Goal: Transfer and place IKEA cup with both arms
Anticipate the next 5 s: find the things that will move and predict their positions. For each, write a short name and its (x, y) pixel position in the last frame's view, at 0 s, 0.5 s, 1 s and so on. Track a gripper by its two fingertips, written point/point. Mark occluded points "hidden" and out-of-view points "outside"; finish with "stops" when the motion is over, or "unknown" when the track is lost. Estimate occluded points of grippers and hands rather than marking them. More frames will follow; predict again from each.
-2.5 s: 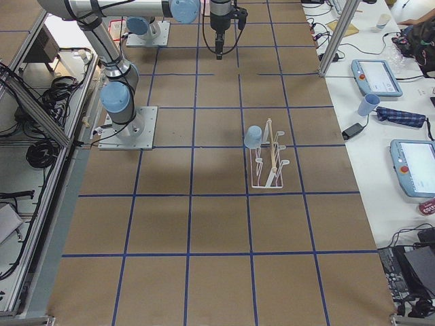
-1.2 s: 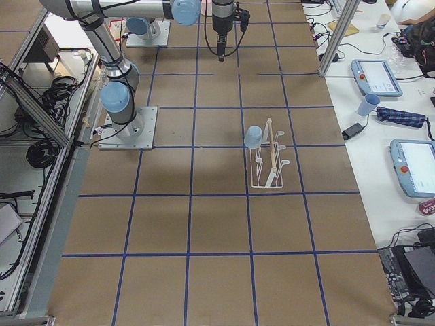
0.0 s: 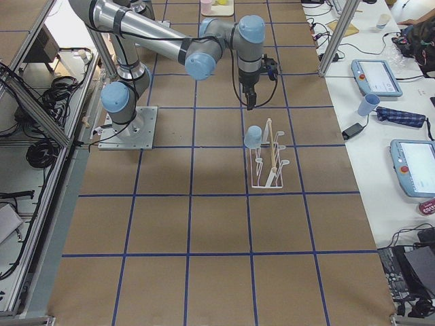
light blue cup: (253, 137) (253, 137) (253, 137) (253, 137) (253, 137) (253, 137) (253, 137) (253, 137) (251, 134) (248, 125) (245, 117)
robot gripper: (250, 110)/(249, 105) (254, 124)/(253, 118) (257, 138)/(256, 131) (258, 139)/(257, 132) (258, 140)/(258, 133) (259, 140)/(258, 133) (259, 140)/(258, 134) (259, 140)/(258, 134) (258, 137)/(257, 130) (254, 128)/(253, 122) (250, 116)/(249, 110)

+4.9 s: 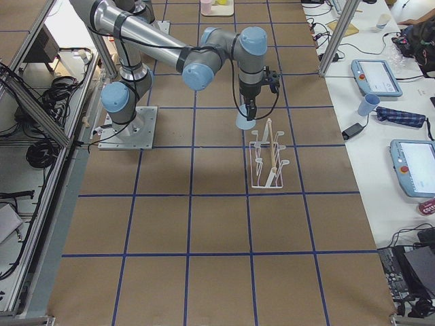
robot gripper: (250, 120)/(249, 114) (248, 81)/(246, 76) (245, 44)/(242, 40) (240, 29)/(238, 25) (234, 13)/(233, 10) (230, 3)/(229, 0) stops

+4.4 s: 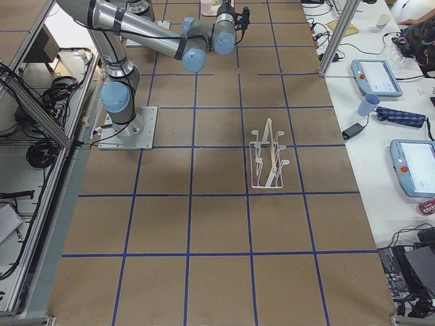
robot gripper: (227, 1)/(226, 0) (227, 1)/(226, 0) (227, 1)/(226, 0) (229, 2)/(228, 0) (232, 3)/(231, 0) (234, 17)/(233, 13) (234, 41)/(234, 36) (231, 54)/(231, 49) (226, 62)/(226, 57) (222, 65)/(222, 61) (221, 63)/(221, 58)

